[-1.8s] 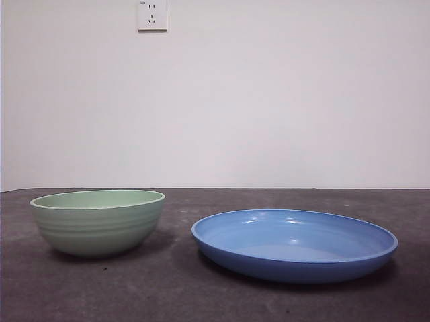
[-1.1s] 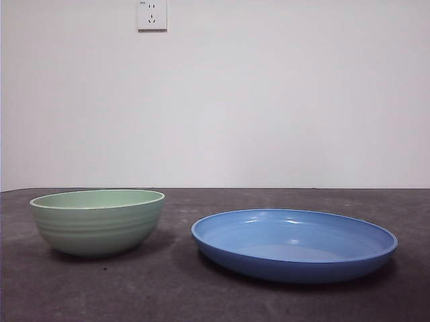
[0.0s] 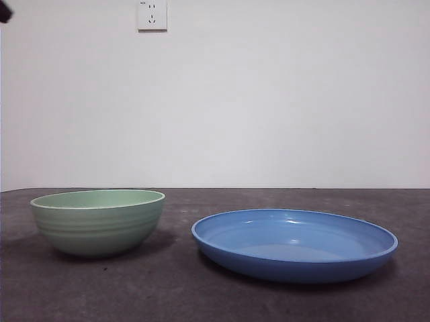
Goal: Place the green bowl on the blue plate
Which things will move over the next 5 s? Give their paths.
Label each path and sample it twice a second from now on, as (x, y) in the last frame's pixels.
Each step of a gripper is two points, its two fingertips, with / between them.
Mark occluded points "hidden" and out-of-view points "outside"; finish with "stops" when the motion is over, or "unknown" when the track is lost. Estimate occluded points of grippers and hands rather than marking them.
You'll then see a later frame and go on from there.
green bowl: (97, 223) (97, 223) (97, 223) (97, 223) (97, 223) (97, 223) (97, 223) (97, 223) (97, 223) (98, 219) (113, 187)
left gripper: (7, 21)/(12, 13) (33, 25)/(38, 17) (44, 39)/(60, 12) (31, 62)/(71, 0) (10, 85)/(67, 23) (2, 174)/(67, 133) (4, 221)/(78, 195) (20, 229)/(78, 213) (31, 224)/(64, 215) (40, 215)/(52, 211) (57, 178)/(68, 175)

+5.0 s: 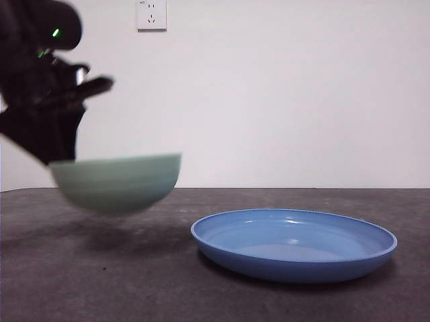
green bowl: (116, 184) (187, 155) (260, 194) (285, 216) (284, 222) stops
left gripper: (59, 175)/(70, 172) (133, 148)/(143, 145) (203, 184)/(213, 181) (225, 202)/(235, 199) (224, 201)/(243, 201) (199, 154)/(267, 131) outside outside outside outside outside

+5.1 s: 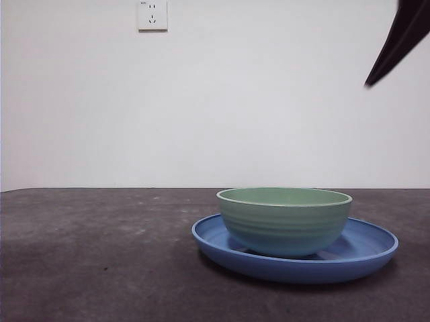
green bowl: (284, 222) (284, 222) (284, 222) (283, 215) (236, 186) (208, 215) (205, 217) stops
blue plate: (294, 246) (294, 246) (294, 246) (294, 238) (243, 207) (214, 237) (211, 240) stops
right gripper: (367, 86)/(429, 134) (354, 171)/(410, 213) (355, 232)/(389, 248) (363, 238)/(374, 243) (314, 205)/(323, 208) (288, 237)/(297, 239) (275, 230)/(298, 245) (330, 105)/(386, 147) outside outside outside

